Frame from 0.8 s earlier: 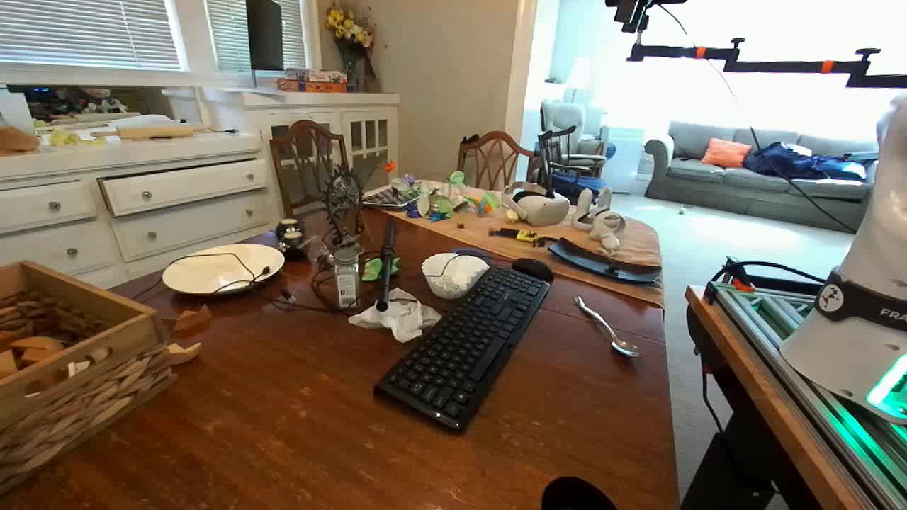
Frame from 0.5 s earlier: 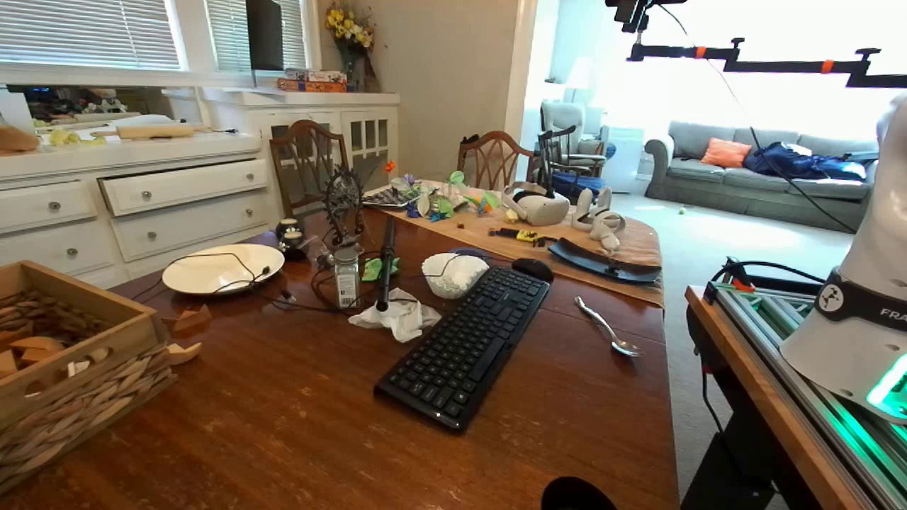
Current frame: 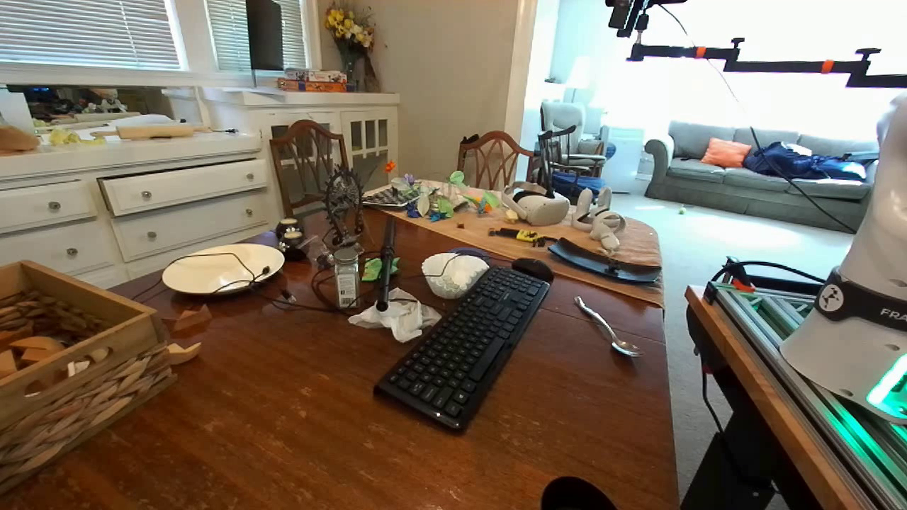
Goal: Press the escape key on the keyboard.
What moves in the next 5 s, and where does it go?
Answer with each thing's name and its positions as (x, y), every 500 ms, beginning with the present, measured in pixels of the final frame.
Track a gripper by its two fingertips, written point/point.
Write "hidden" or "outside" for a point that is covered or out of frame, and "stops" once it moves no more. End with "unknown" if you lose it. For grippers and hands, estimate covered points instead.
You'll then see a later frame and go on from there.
gripper: (621, 38)/(615, 31) (586, 95)/(578, 94) (563, 146)/(561, 147) (531, 195)/(531, 196) (488, 248)/(488, 249) (437, 277)/(437, 278) (431, 286)/(430, 287) (431, 286)/(431, 286) (433, 301)/(432, 302) (417, 320)/(417, 320) (399, 335)/(398, 336)

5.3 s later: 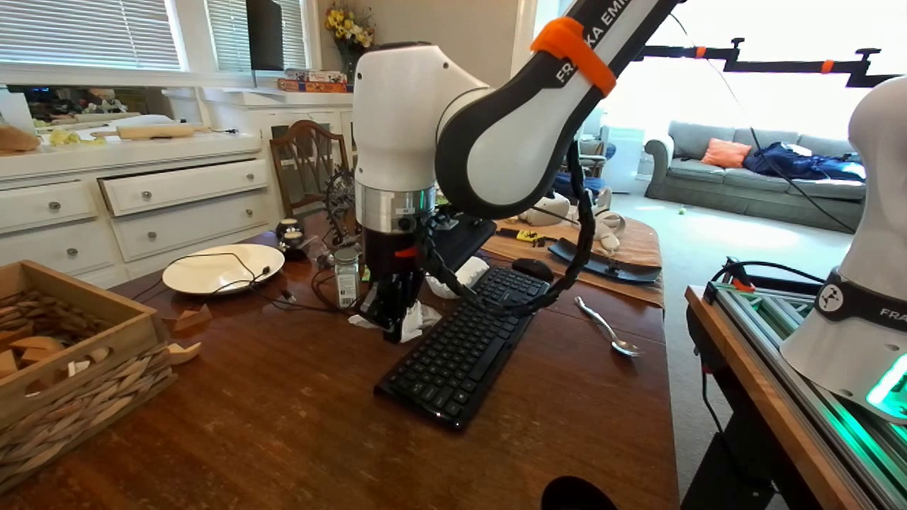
gripper: (392, 339)/(392, 339) (393, 341)/(393, 341) (398, 355)/(398, 355) (395, 368)/(395, 368) (393, 372)/(392, 372) (394, 371)/(393, 371) (391, 374)/(391, 374) (391, 377)/(391, 378) (388, 379)/(388, 380) (377, 356)/(376, 358) (428, 305)/(407, 332)

